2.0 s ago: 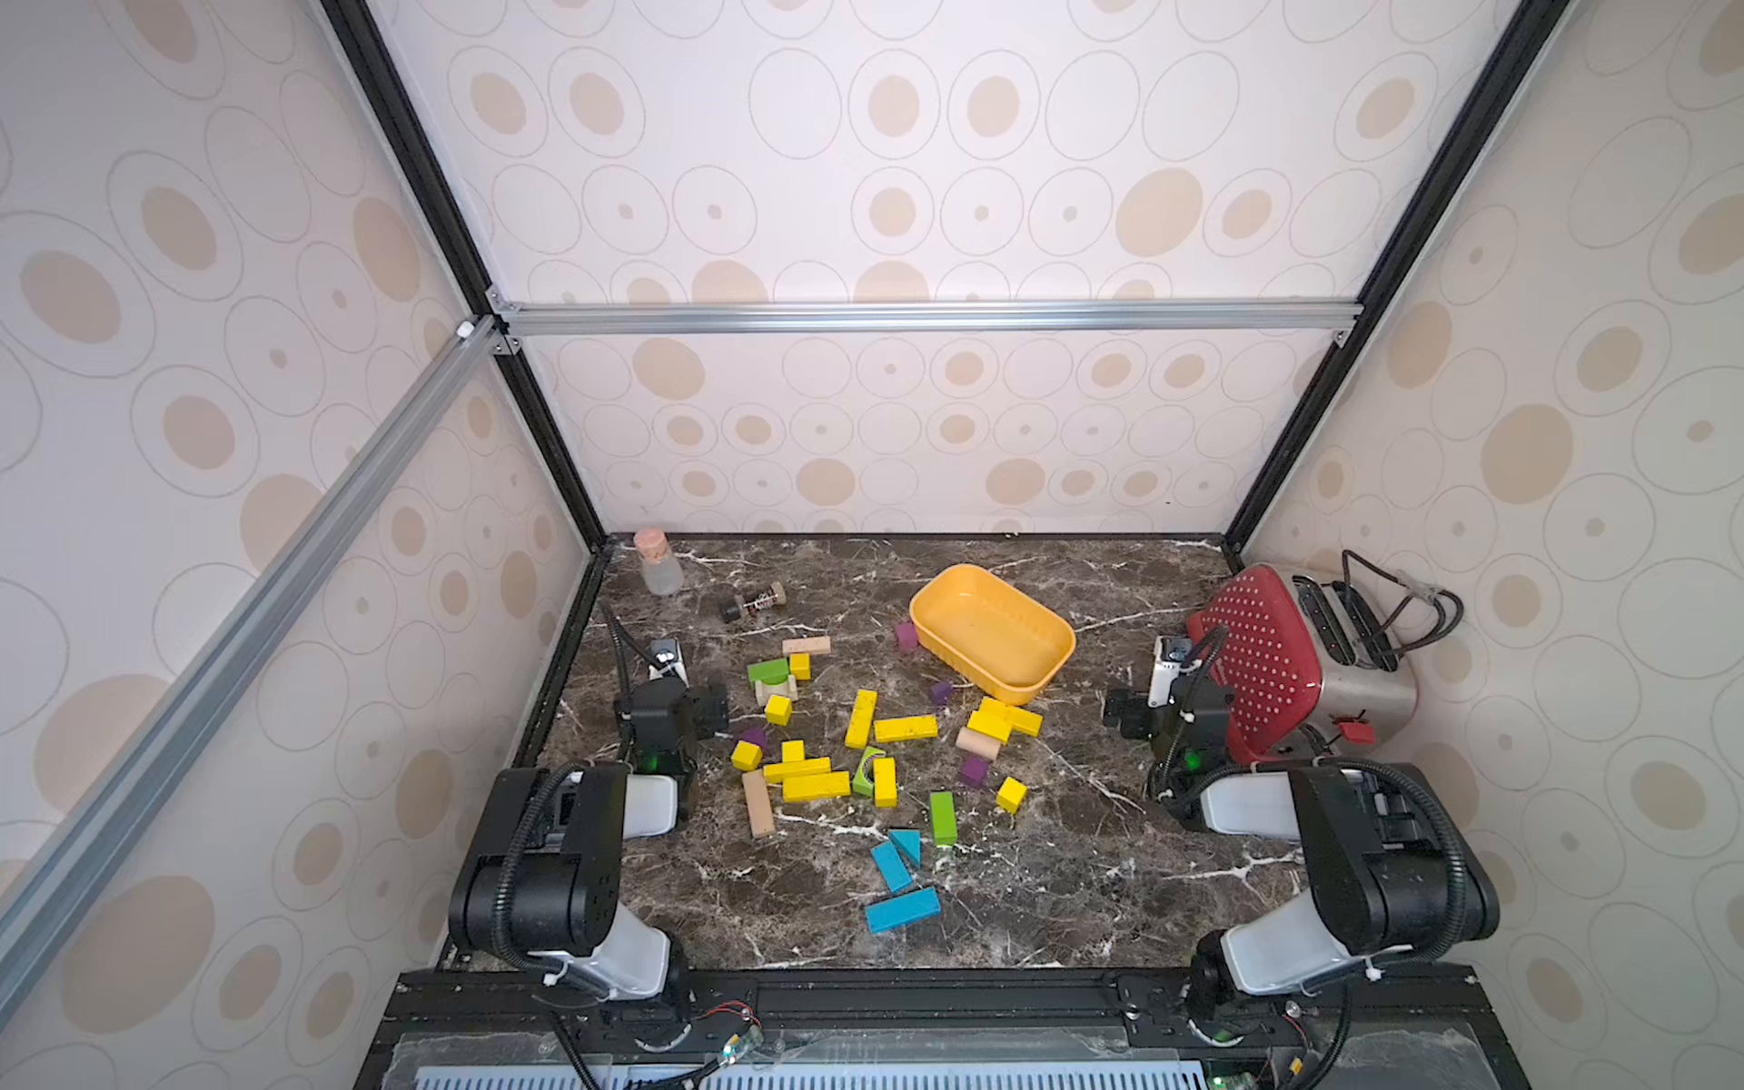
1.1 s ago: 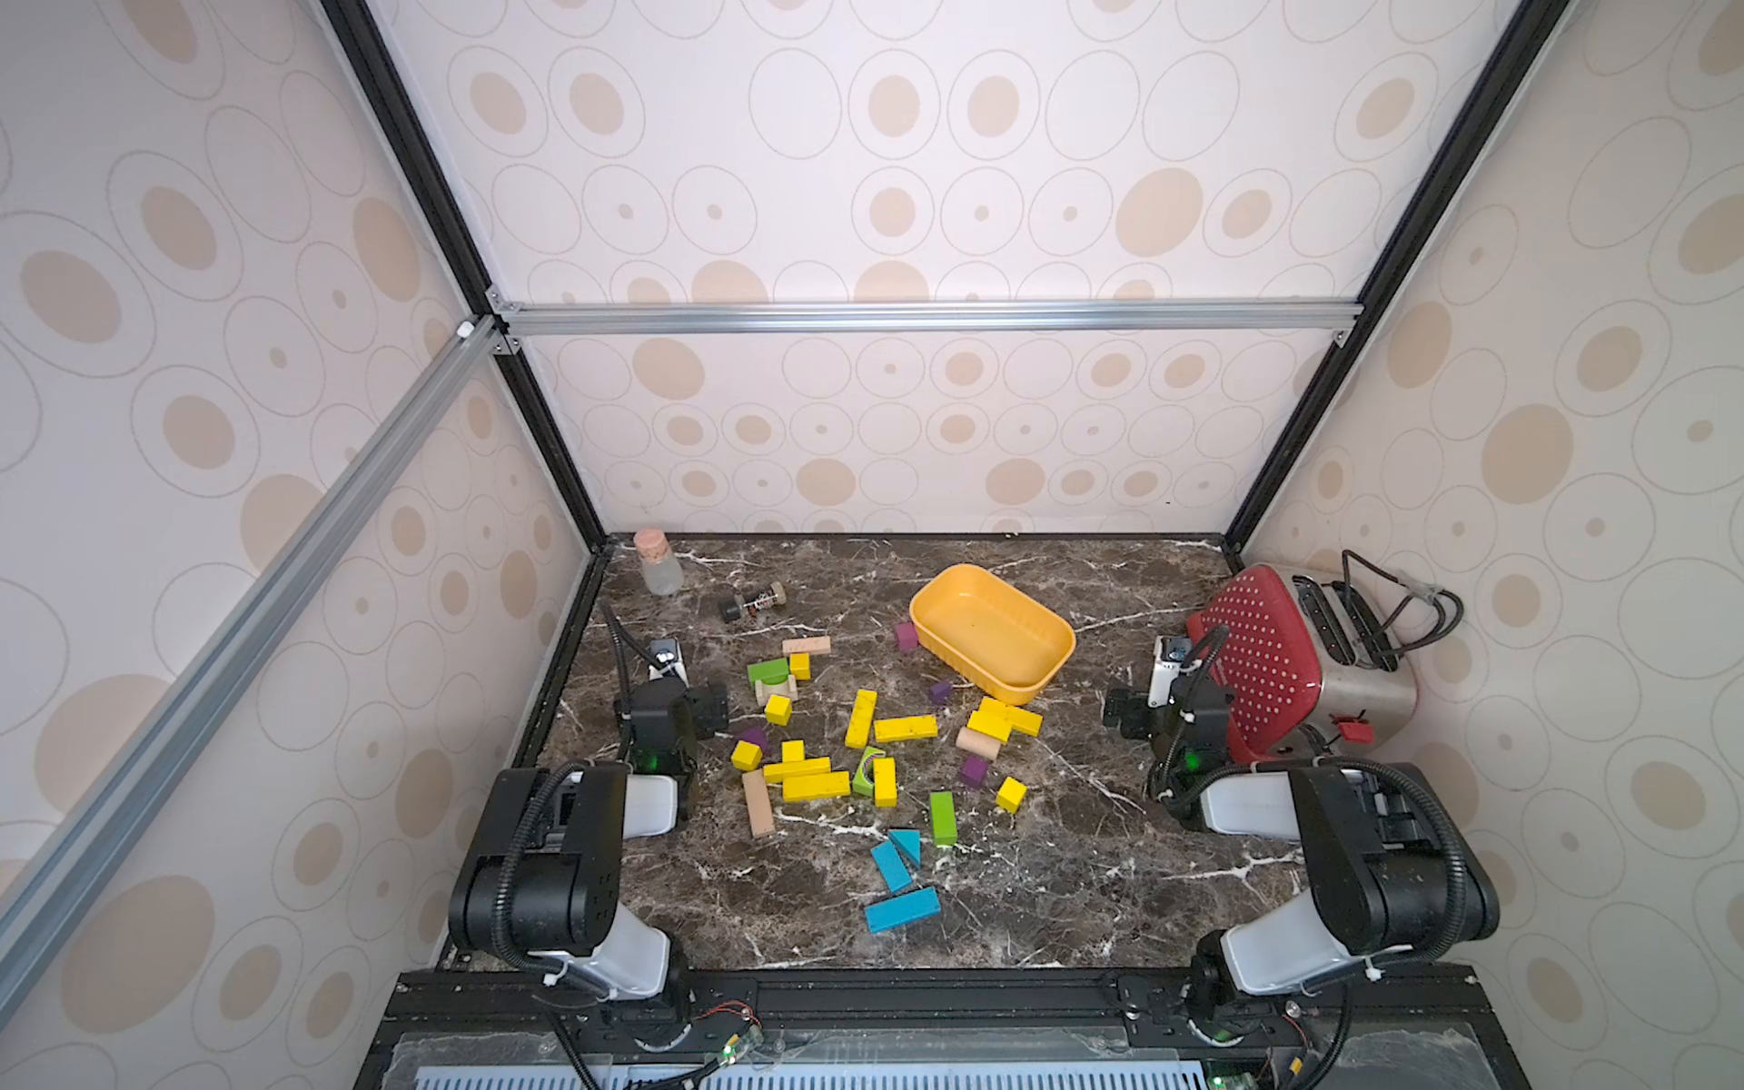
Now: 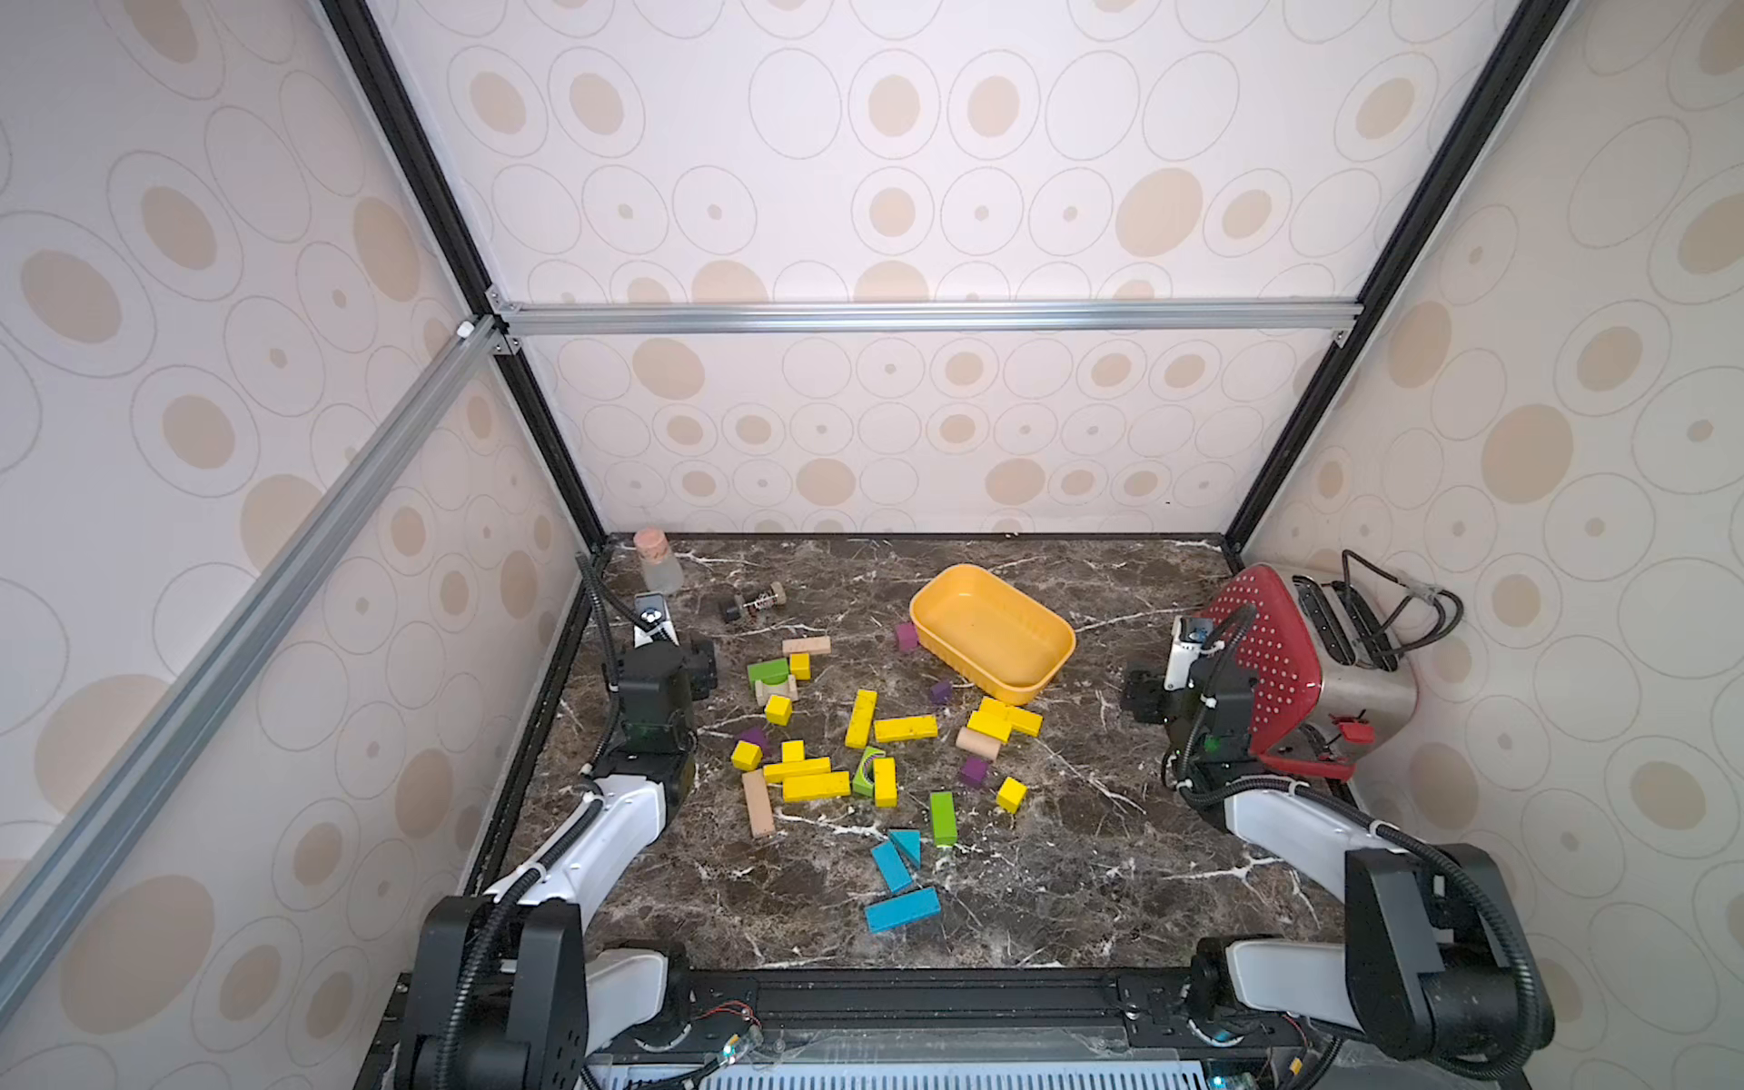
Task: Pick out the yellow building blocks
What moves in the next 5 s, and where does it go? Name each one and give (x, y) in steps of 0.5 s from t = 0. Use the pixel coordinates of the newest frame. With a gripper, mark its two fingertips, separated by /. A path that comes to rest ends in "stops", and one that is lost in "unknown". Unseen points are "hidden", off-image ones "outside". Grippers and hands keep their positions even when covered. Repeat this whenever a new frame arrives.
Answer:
left gripper: (711, 651)/(711, 684) (798, 603)/(795, 638) (866, 656)/(849, 691) (903, 726)/(874, 757) (922, 783)/(888, 807) (926, 785)/(889, 807) (926, 782)/(890, 804) (924, 782)/(889, 804) (922, 780)/(886, 802) (921, 776)/(886, 799) (919, 759)/(886, 784)
right gripper: (1125, 681)/(1125, 711) (1094, 657)/(1097, 692) (1031, 704)/(1043, 739) (1012, 754)/(1028, 787) (997, 779)/(1016, 809) (991, 779)/(1011, 810) (990, 781)/(1011, 811) (994, 786)/(1011, 810) (995, 788)/(1011, 809) (993, 785)/(1010, 807) (988, 763)/(1004, 784)

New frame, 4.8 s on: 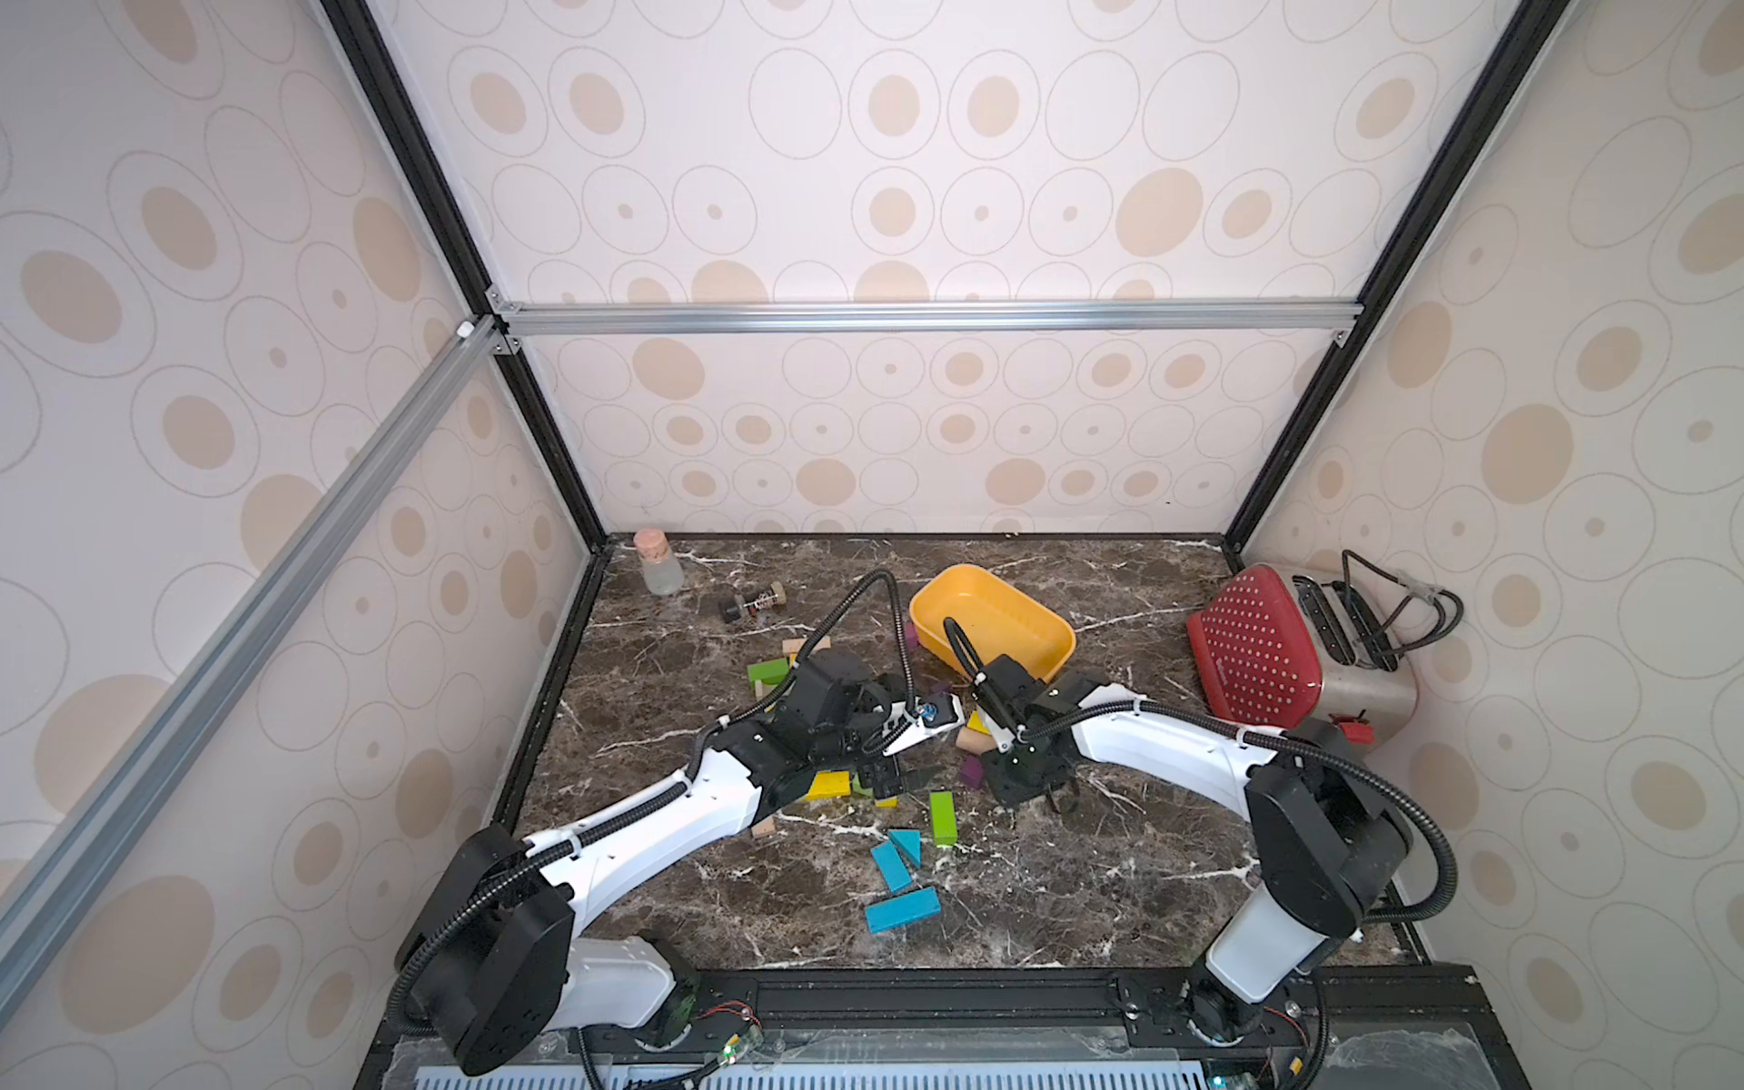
left gripper: (921, 771)/(886, 796) (916, 735)/(886, 760) (917, 707)/(892, 731) (940, 683)/(914, 707) (957, 665)/(930, 689) (959, 665)/(932, 689) (953, 663)/(926, 689) (917, 676)/(896, 707) (858, 728)/(841, 763) (814, 778)/(799, 813) (816, 788)/(799, 824)
right gripper: (992, 782)/(1008, 804) (980, 723)/(997, 745) (982, 666)/(999, 688) (1004, 650)/(1018, 670) (1018, 638)/(1033, 657) (1013, 636)/(1036, 655) (1001, 613)/(1024, 636) (949, 627)/(971, 653) (885, 663)/(909, 688) (840, 691)/(870, 710) (837, 695)/(873, 710)

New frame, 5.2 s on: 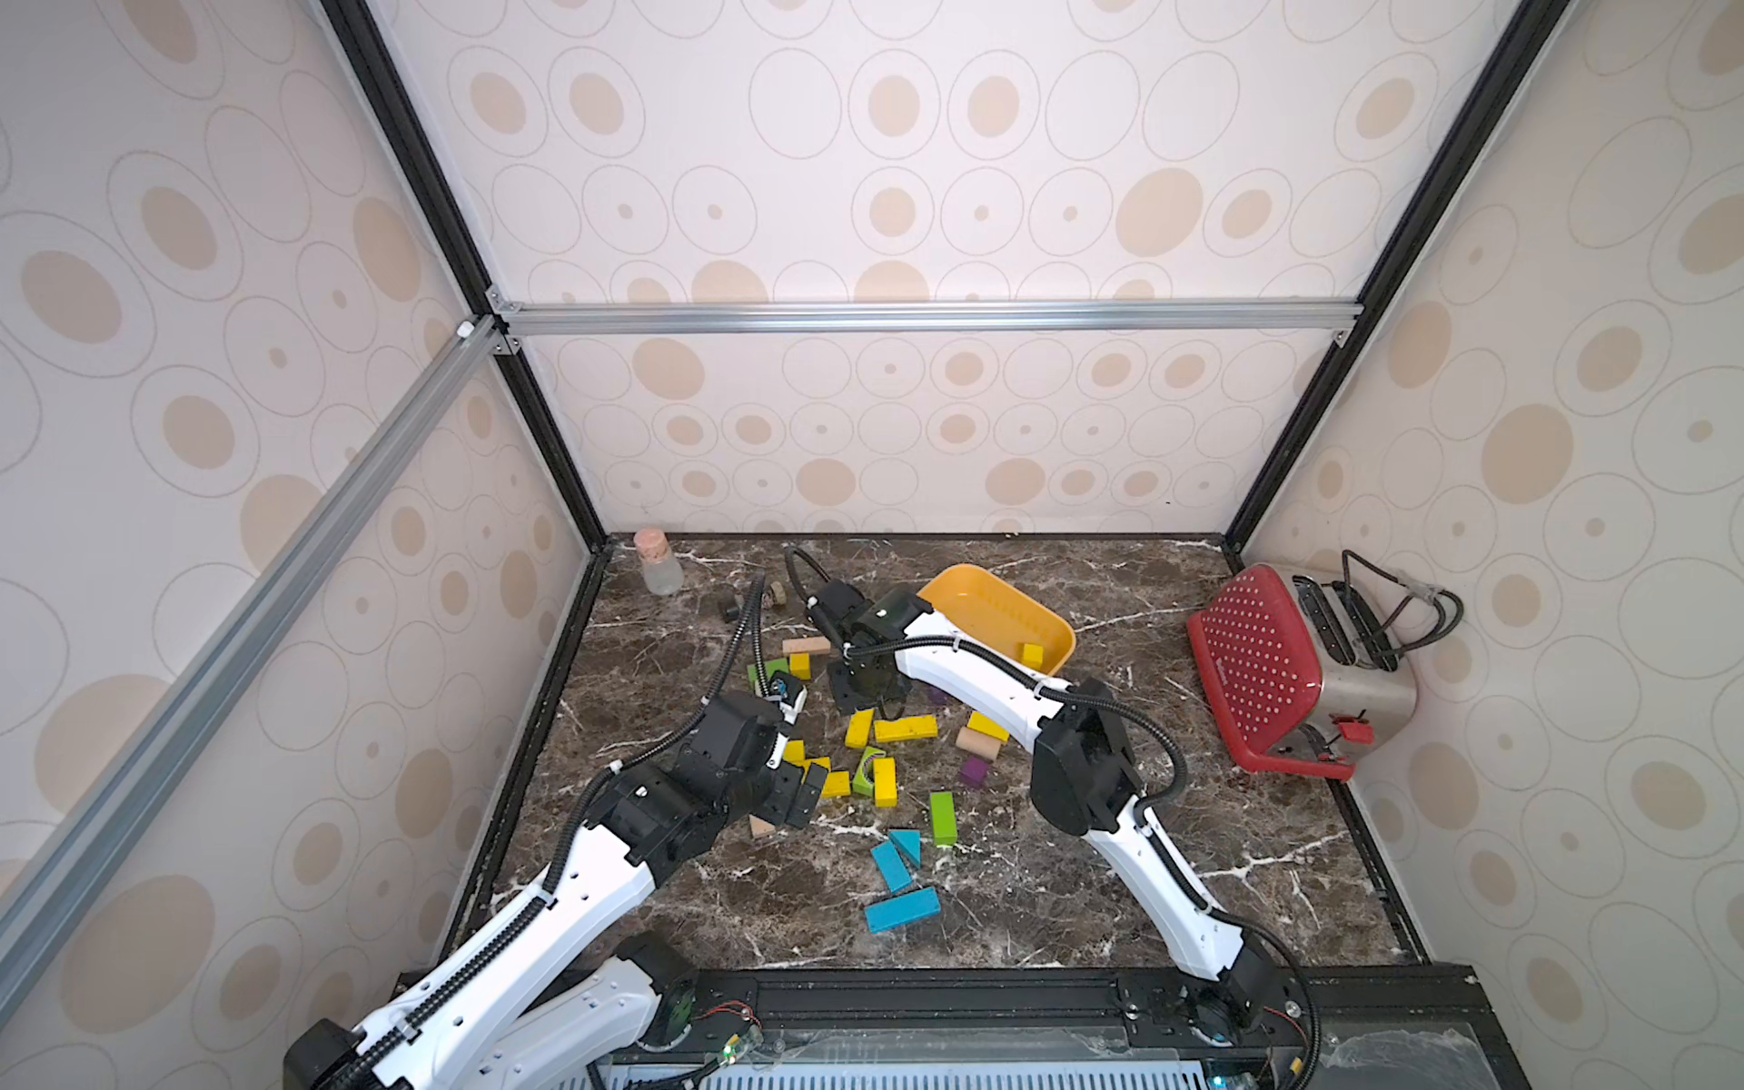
long yellow block: (861, 719) (861, 719) (864, 719) (864, 719) (862, 708) (868, 680) (892, 657) (938, 634) (982, 625) stops
left gripper: (820, 788)/(801, 826) (823, 788)/(801, 826) (820, 790)/(796, 828) (820, 790)/(796, 828) (826, 778)/(802, 816) (841, 745)/(822, 783) (864, 710)/(845, 745) (893, 682)/(875, 715) (917, 670)/(899, 701) stops
right gripper: (837, 698)/(875, 711) (839, 703)/(877, 714) (847, 717)/(877, 717) (850, 719)/(877, 717) (848, 708)/(875, 705) (855, 680)/(882, 677) (878, 657)/(906, 654) (925, 635)/(952, 631) (968, 628)/(995, 622) stops

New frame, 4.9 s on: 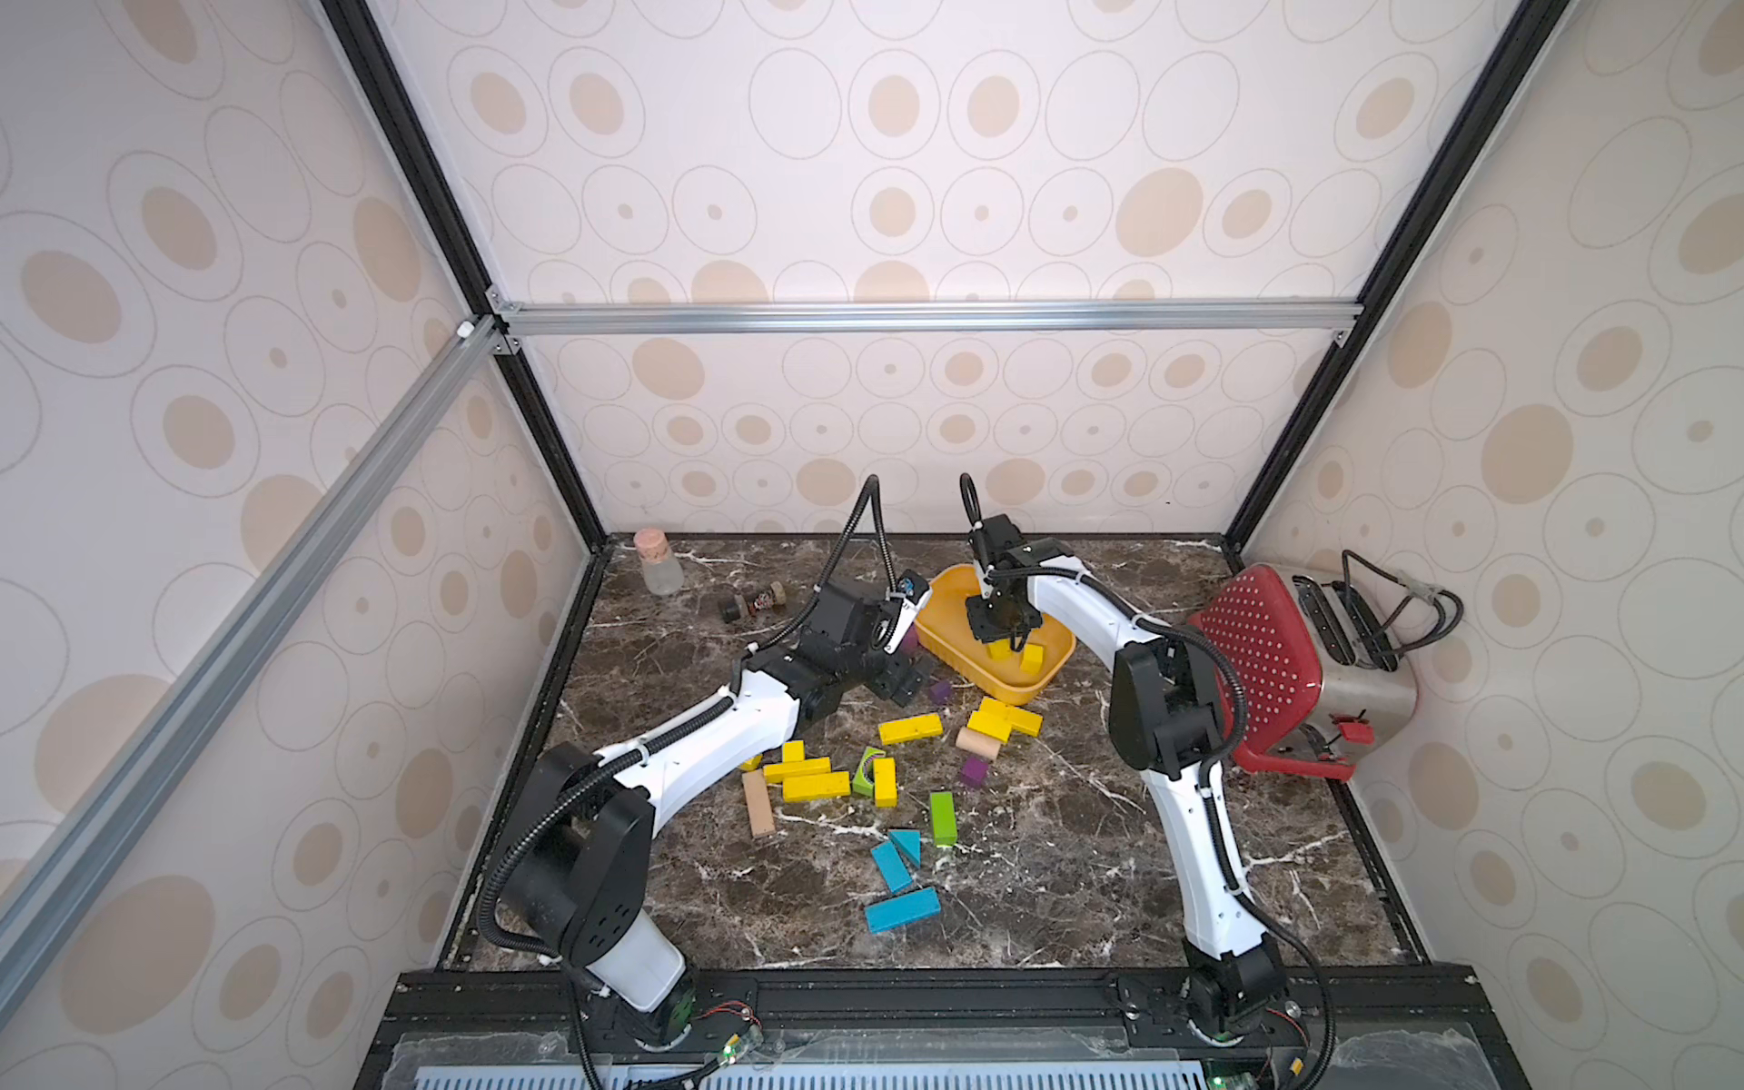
left gripper: (918, 670)/(899, 700) (918, 673)/(899, 703) (917, 669)/(898, 700) (907, 666)/(891, 699) (886, 692)/(869, 728) (868, 733)/(852, 768) (847, 760)/(835, 794) (828, 781)/(822, 814) (815, 788)/(809, 823) (804, 782)/(801, 820) (801, 788)/(796, 826)
right gripper: (978, 638)/(1006, 629) (973, 635)/(1011, 627) (972, 633)/(1010, 626) (960, 621)/(994, 622) (902, 638)/(932, 651) (868, 661)/(895, 677) (842, 698)/(868, 717) (817, 737)/(842, 758) (807, 744)/(831, 766) (796, 741)/(818, 766) (790, 747)/(812, 777)

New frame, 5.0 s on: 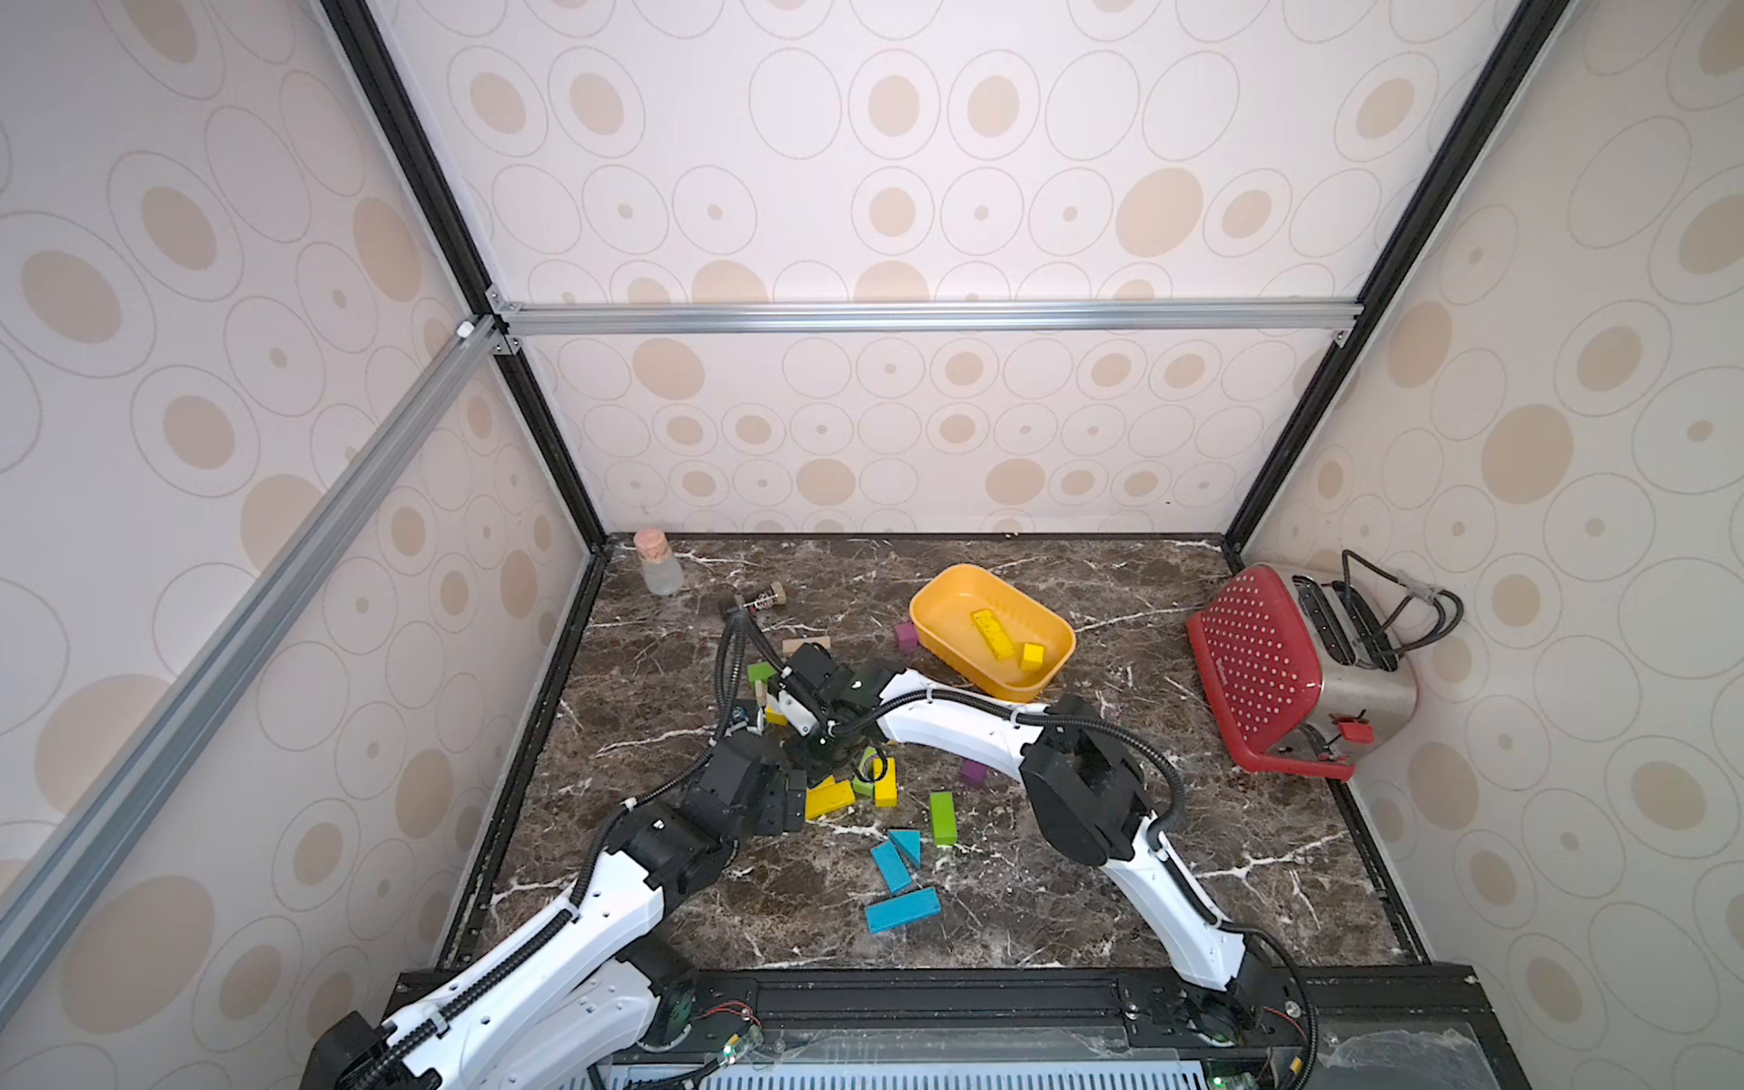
left gripper: (801, 788)/(796, 826) (799, 785)/(793, 823) (792, 783)/(786, 821) (788, 784)/(783, 822) (785, 791)/(780, 829) (800, 785)/(795, 822) (825, 764)/(819, 799) (847, 747)/(841, 779) (868, 725)/(859, 758) (901, 698)/(890, 730) (923, 673)/(907, 703)
right gripper: (790, 747)/(812, 777) (788, 744)/(810, 774) (785, 748)/(805, 769) (785, 749)/(802, 768) (788, 738)/(804, 758) (804, 712)/(820, 731) (831, 688)/(847, 707) (862, 664)/(878, 683) (897, 648)/(913, 667) (940, 630)/(956, 649) (957, 625)/(973, 644)

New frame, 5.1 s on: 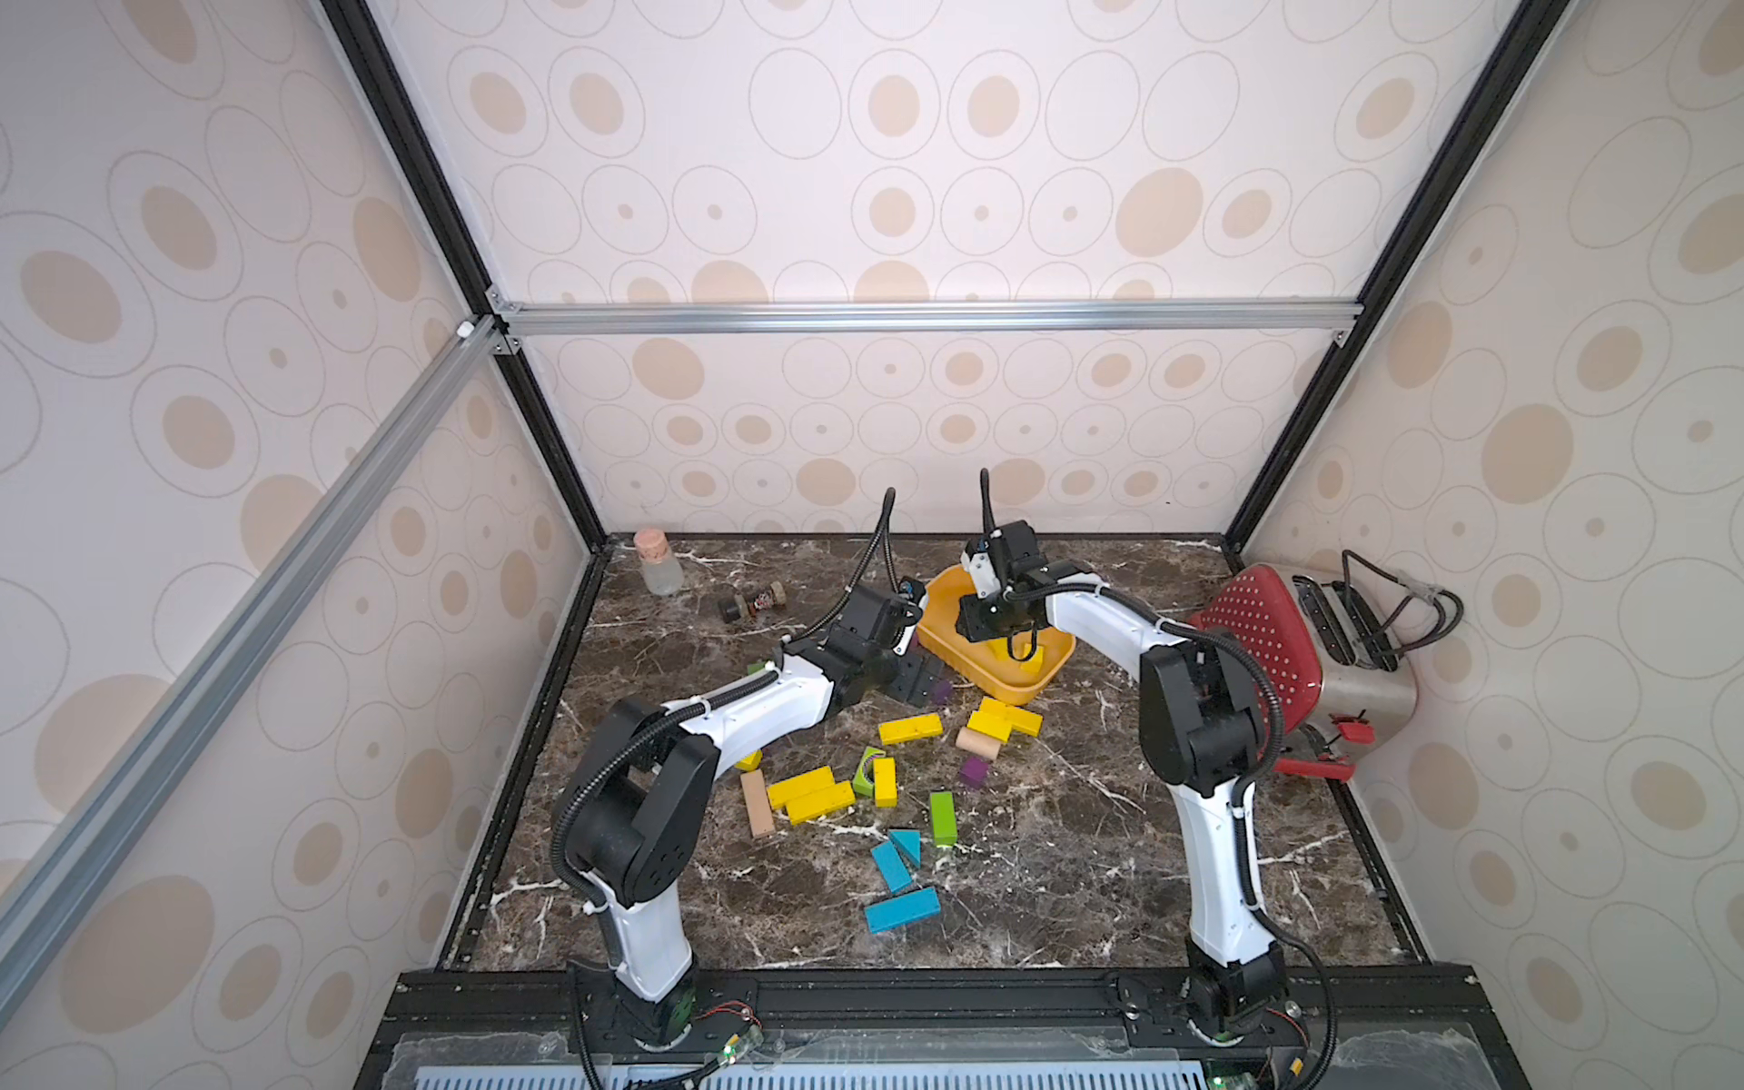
left gripper: (926, 668)/(910, 698) (932, 662)/(916, 692) (927, 662)/(911, 692) (910, 659)/(897, 690) (886, 671)/(875, 705) (847, 717)/(837, 753) (804, 739)/(797, 776) (787, 697)/(782, 734) (812, 648)/(808, 683) (826, 627)/(820, 660) (826, 638)/(818, 670)
right gripper: (959, 624)/(976, 643) (954, 627)/(970, 646) (950, 623)/(969, 651) (939, 619)/(958, 646) (905, 631)/(924, 659) (844, 659)/(863, 688) (811, 665)/(830, 692) (814, 659)/(833, 686) (851, 657)/(870, 685) (874, 657)/(893, 684) (872, 649)/(891, 676)

